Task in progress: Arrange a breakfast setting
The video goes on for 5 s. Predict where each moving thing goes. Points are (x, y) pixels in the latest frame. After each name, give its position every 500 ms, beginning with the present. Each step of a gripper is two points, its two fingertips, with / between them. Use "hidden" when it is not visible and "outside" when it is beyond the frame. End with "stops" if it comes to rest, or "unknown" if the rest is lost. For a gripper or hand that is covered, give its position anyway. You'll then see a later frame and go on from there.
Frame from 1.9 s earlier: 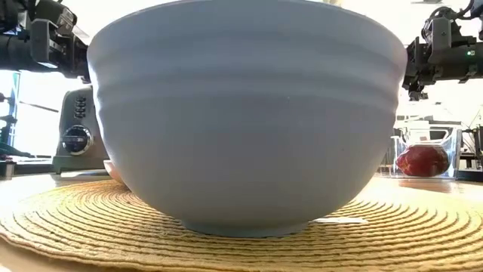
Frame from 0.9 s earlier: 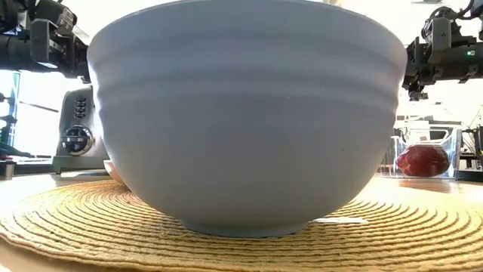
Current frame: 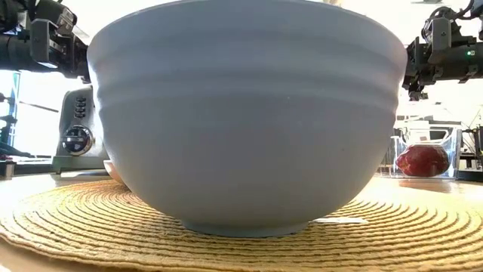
left gripper: (125, 59)/(134, 70) (125, 59)/(134, 70) (125, 59)/(134, 70) (125, 59)/(134, 70) (125, 59)/(134, 70) (125, 59)/(134, 70) (125, 59)/(134, 70) (125, 58)/(134, 70) (125, 52)/(136, 69) (126, 47)/(137, 68) (127, 48)/(137, 68)

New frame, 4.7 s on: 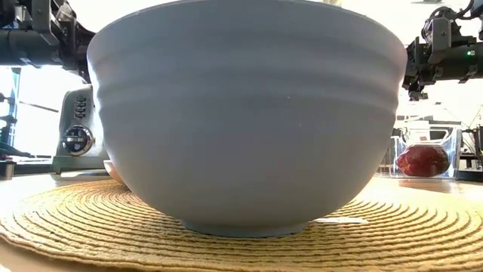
left gripper: (126, 47)/(137, 68) (128, 48)/(137, 68) (126, 50)/(137, 68) (129, 36)/(140, 56) (138, 20)/(147, 44) (141, 23)/(155, 38) (133, 34)/(153, 39) (127, 83)/(152, 76) (119, 113)/(147, 104) (116, 129)/(146, 121) (117, 133)/(145, 127)

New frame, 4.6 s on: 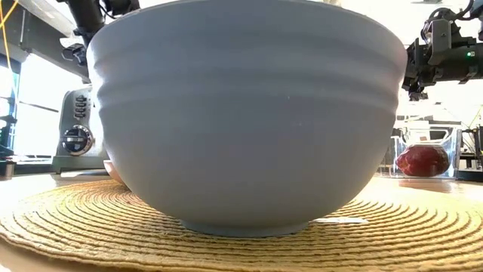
left gripper: (116, 131)/(146, 124) (117, 134)/(145, 127) (117, 136)/(144, 131) (118, 139)/(143, 134) (123, 136)/(138, 133) (126, 122)/(141, 118) (132, 102)/(147, 98) (137, 80)/(152, 76) (152, 60)/(167, 56) (170, 46)/(186, 42) (183, 38)/(199, 35)

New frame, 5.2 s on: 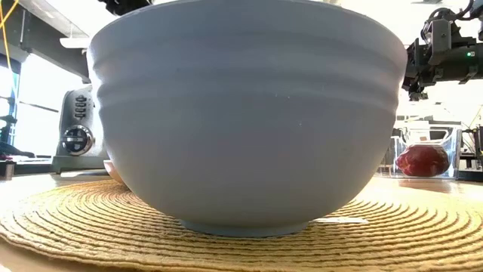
left gripper: (187, 37)/(203, 34) (189, 53)/(204, 47) (187, 82)/(201, 73) (184, 108)/(199, 97) (181, 125)/(200, 109) (180, 135)/(203, 114) (184, 113)/(211, 89) (189, 91)/(219, 65) (200, 62)/(229, 41) (209, 39)/(238, 22) outside

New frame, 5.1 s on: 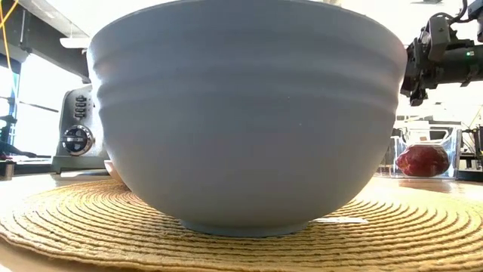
right gripper: (371, 60)/(365, 82) (371, 61)/(365, 82) (372, 51)/(367, 81) (376, 39)/(372, 76) (381, 18)/(379, 53) (380, 9)/(392, 23) (370, 23)/(386, 24) (362, 56)/(383, 57) (365, 92)/(385, 94) (374, 108)/(392, 109) (378, 111)/(392, 111)

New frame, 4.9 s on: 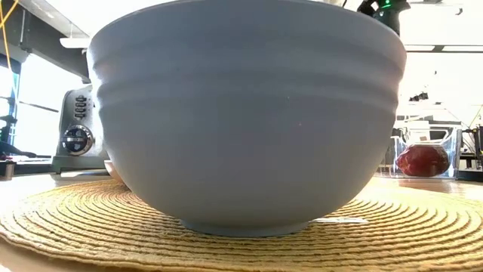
right gripper: (378, 111)/(392, 111) (379, 113)/(392, 113) (392, 119)/(389, 120) (415, 137)/(397, 138) (424, 149)/(406, 150) (423, 154)/(408, 154) (426, 152)/(408, 153) (428, 150)/(408, 152) (437, 159)/(416, 159) (435, 162)/(420, 161) (425, 157)/(415, 157)

